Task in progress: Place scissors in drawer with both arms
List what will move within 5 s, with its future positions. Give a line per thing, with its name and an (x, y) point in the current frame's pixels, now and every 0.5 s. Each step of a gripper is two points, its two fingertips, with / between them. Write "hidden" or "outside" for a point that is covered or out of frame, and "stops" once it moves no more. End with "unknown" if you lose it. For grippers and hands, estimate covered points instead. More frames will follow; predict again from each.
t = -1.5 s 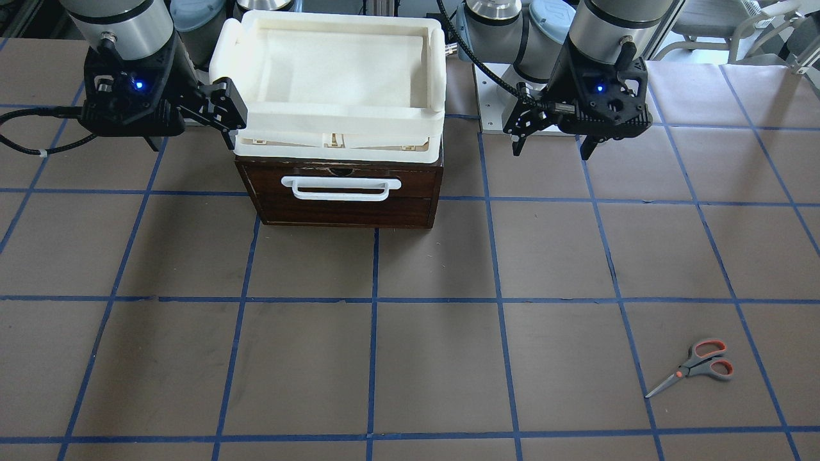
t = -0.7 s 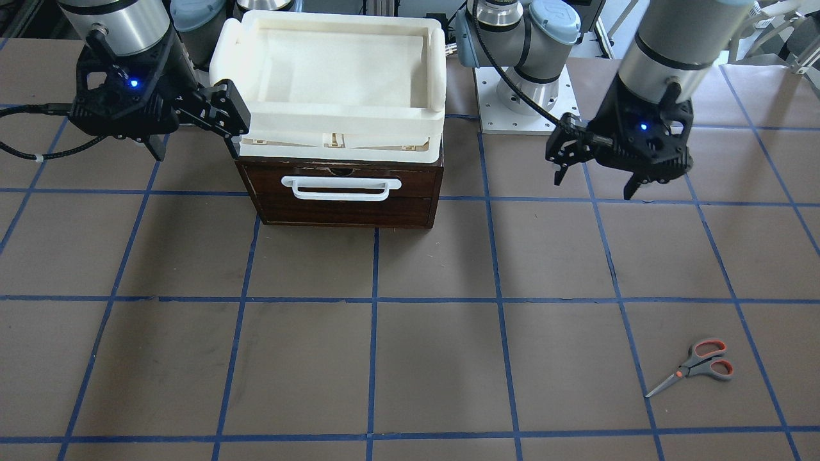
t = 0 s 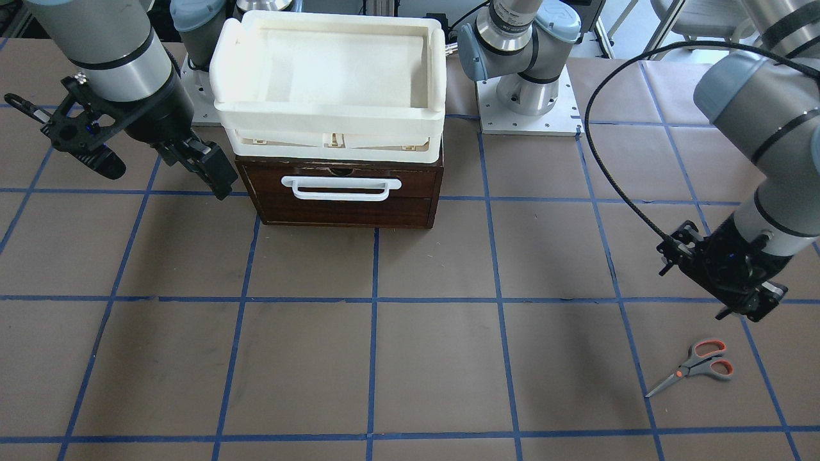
robot's left gripper: (713, 312)/(661, 273) (728, 381)/(697, 329) (708, 398)/(687, 347) (705, 398)/(684, 349) (701, 394)/(681, 347) (698, 391)/(679, 345) (694, 388)/(676, 348) (689, 381)/(678, 357) (692, 377)/(684, 361) (692, 372)/(687, 364) (699, 387)/(682, 350)
robot's right gripper: (224, 191)/(177, 159) (247, 216)/(222, 169) (293, 234)/(278, 184) (322, 244)/(315, 194) (339, 245)/(336, 197) (339, 244)/(338, 196) (338, 241)/(337, 192) (336, 237)/(336, 189) (339, 233)/(339, 185) stops

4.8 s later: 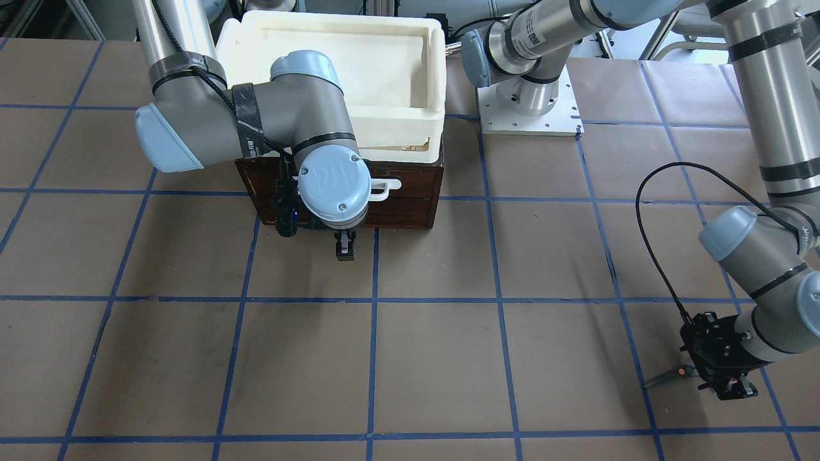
grey and orange scissors: (697, 369) (697, 369) (697, 369) (697, 369) (697, 369) (697, 369) (699, 366) (702, 354) (691, 334) (667, 311) (641, 291)
wooden drawer with white handle: (340, 159) (340, 162) (340, 164) (340, 168) (340, 175) (340, 182) (340, 185) (340, 192) (339, 198) (338, 203) (338, 208)
robot's left gripper: (697, 383)/(683, 354) (700, 390)/(680, 347) (698, 388)/(680, 349) (696, 384)/(681, 351) (692, 379)/(682, 357) (691, 375)/(684, 360) (694, 375)/(686, 359) (698, 363)/(690, 346) (688, 343)/(681, 325) (666, 323)/(660, 304) (636, 299)/(631, 281)
robot's right gripper: (344, 236)/(344, 189) (345, 236)/(344, 189) (346, 244)/(344, 197) (344, 257)/(339, 210) (344, 265)/(338, 217) (347, 275)/(340, 227) (349, 283)/(342, 234) (351, 291)/(343, 242) (350, 302)/(343, 252) (348, 306)/(341, 256) (349, 314)/(342, 264)

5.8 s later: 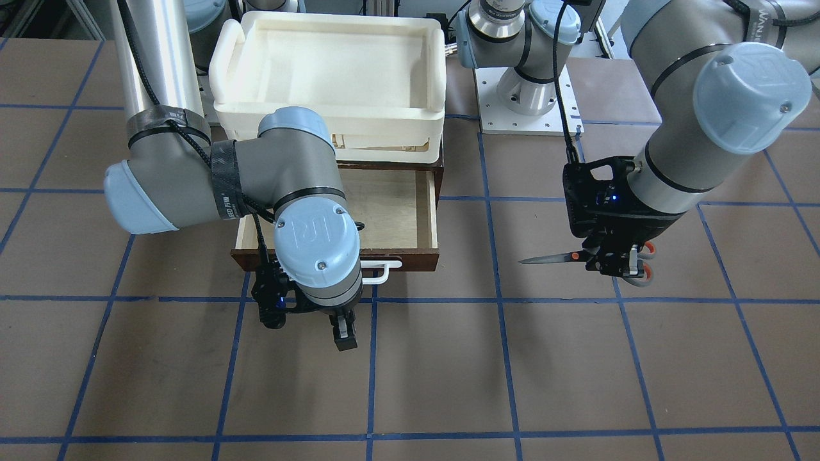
grey and orange scissors: (598, 259) (586, 233) (573, 208) (562, 192) (552, 178) (551, 178) (520, 187) (451, 206) (417, 214) (391, 218) (366, 223)
robot's left gripper: (590, 268)/(586, 249) (569, 248)/(565, 230) (562, 213)/(556, 195) (547, 192)/(543, 175) (543, 187)/(540, 169) (542, 187)/(538, 169) (524, 193)/(521, 176) (446, 214)/(444, 196) (394, 223)/(394, 207) (370, 232)/(370, 216) (359, 228)/(359, 212)
robot's right gripper: (344, 324)/(336, 273) (340, 328)/(332, 276) (337, 330)/(328, 278) (336, 332)/(327, 280) (332, 331)/(323, 278) (315, 304)/(289, 253) (261, 252)/(210, 215) (250, 205)/(182, 187) (244, 191)/(172, 179) (247, 182)/(175, 176) (246, 164)/(176, 159)

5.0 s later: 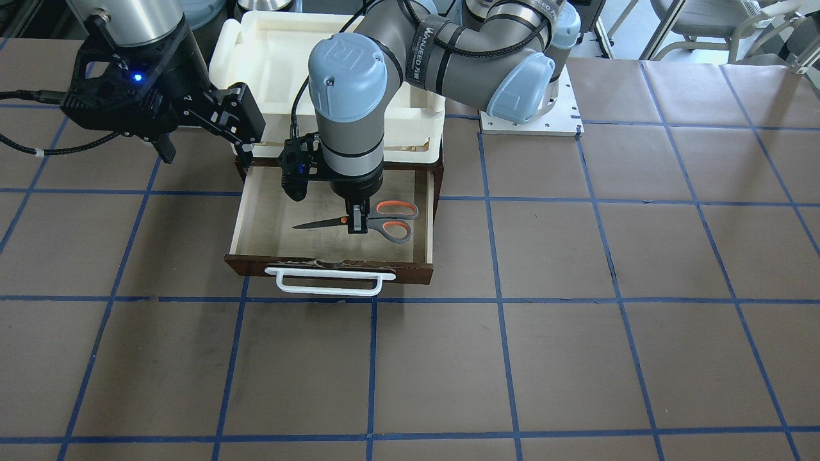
robot's left gripper: (359, 228)/(359, 212) (361, 227)/(360, 211) (361, 228)/(360, 213) (362, 232)/(361, 217) (361, 235)/(361, 221) (362, 241)/(361, 214) (361, 246)/(357, 202) (366, 237)/(352, 191) (423, 210)/(385, 170) (528, 179)/(466, 160) (579, 148)/(516, 141)
robot's right gripper: (246, 164)/(176, 159) (230, 153)/(158, 144) (229, 152)/(158, 143) (229, 151)/(158, 142) (229, 152)/(158, 142) (230, 154)/(160, 145) (231, 154)/(161, 145) (233, 152)/(163, 144) stops

